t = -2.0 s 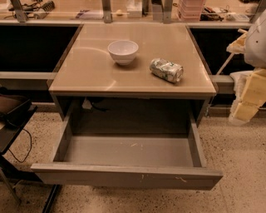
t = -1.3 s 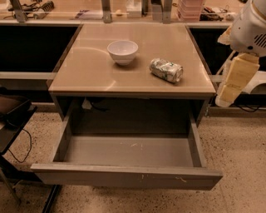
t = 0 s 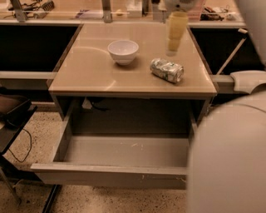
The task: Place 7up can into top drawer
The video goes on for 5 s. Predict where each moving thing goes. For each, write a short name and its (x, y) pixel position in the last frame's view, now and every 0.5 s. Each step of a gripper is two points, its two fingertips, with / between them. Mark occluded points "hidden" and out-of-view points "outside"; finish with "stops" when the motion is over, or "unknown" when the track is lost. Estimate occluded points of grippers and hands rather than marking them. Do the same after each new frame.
robot gripper: (171, 54)/(170, 45) (159, 51)/(160, 42) (168, 53)/(168, 45) (166, 55)/(167, 47) (162, 63)/(164, 53) (161, 73)/(165, 61) (159, 76)/(164, 63) (164, 85)/(169, 70) (164, 89)/(170, 72) (163, 87)/(170, 72) (163, 83)/(170, 72)

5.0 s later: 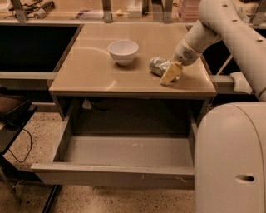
silver and green 7up can: (166, 69) (166, 69) (168, 70) (186, 63) (198, 64) (205, 70) (213, 76) (201, 106) (187, 122) (171, 122) (144, 126)
robot gripper: (163, 83)/(170, 72) (164, 82)/(170, 72) (165, 83)/(171, 73) (183, 78)/(190, 67) (193, 82)/(201, 69) (198, 91)/(207, 76) (204, 99)/(213, 83) (193, 127)/(202, 112) (183, 138)/(190, 126) (167, 138)/(174, 126) (143, 141)/(149, 131)

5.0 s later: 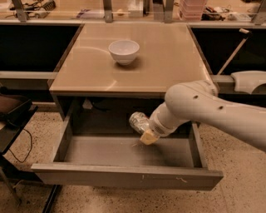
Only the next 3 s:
silver and green 7up can: (144, 126) (137, 132) (139, 135) (140, 137) (140, 137) (140, 137) (140, 139)
robot gripper: (143, 141)/(149, 131) (136, 146)/(142, 136) (137, 149)/(143, 139) (139, 150)/(145, 140) (139, 150)/(145, 140) (138, 152)/(146, 140) (137, 155)/(147, 138)

